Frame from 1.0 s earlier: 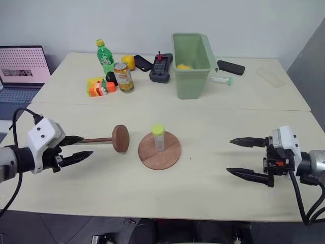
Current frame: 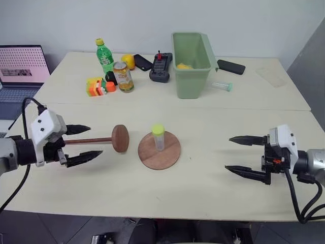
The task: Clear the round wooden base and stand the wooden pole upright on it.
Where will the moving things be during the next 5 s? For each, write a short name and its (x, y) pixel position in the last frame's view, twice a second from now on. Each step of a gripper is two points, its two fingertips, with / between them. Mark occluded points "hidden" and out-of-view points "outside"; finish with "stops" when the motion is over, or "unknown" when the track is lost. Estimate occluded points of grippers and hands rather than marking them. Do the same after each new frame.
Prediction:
clear tube with yellow cap: (158, 137) (158, 137) (162, 134) (179, 121) (247, 116) (272, 124) (273, 129) stops
left gripper: (103, 151)/(91, 129) (116, 155)/(108, 131) (128, 156)/(122, 131) (143, 151)/(138, 125) (189, 146)/(185, 120) (214, 146)/(210, 121) (211, 139)/(207, 114) (162, 119)/(155, 95) (92, 148)/(91, 125) (100, 151)/(102, 129) (101, 147)/(102, 131)
right gripper: (224, 166)/(229, 140) (181, 154)/(189, 133) (155, 145)/(165, 128) (174, 130)/(182, 120) (239, 121)/(249, 119) (261, 127)/(275, 127) (265, 119)/(289, 118) (243, 113)/(266, 96) (186, 158)/(191, 128) (182, 167)/(184, 136) (184, 170)/(185, 138)

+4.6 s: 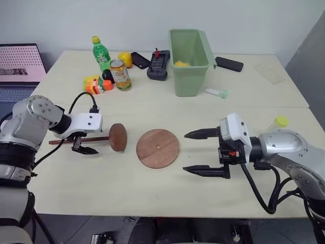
wooden pole with disc top: (102, 139) (102, 136) (102, 132) (130, 82) (154, 81) (159, 94) (160, 93) (160, 93) (162, 95) (150, 99) (152, 103)
left gripper: (99, 153)/(102, 131) (101, 146)/(103, 131) (103, 138)/(103, 131) (139, 95)/(137, 91) (166, 96)/(165, 92) (170, 108)/(168, 104) (170, 106)/(169, 101) (170, 106)/(169, 102) (173, 107)/(171, 103) (163, 112)/(161, 108) (164, 118)/(161, 113)
right gripper: (182, 168)/(184, 136) (184, 171)/(185, 139) (186, 173)/(186, 141) (191, 166)/(195, 136) (188, 166)/(197, 138) (185, 168)/(193, 141) (185, 167)/(193, 139) (185, 168)/(193, 140) (185, 168)/(193, 141) (184, 166)/(193, 139) (184, 164)/(193, 137)

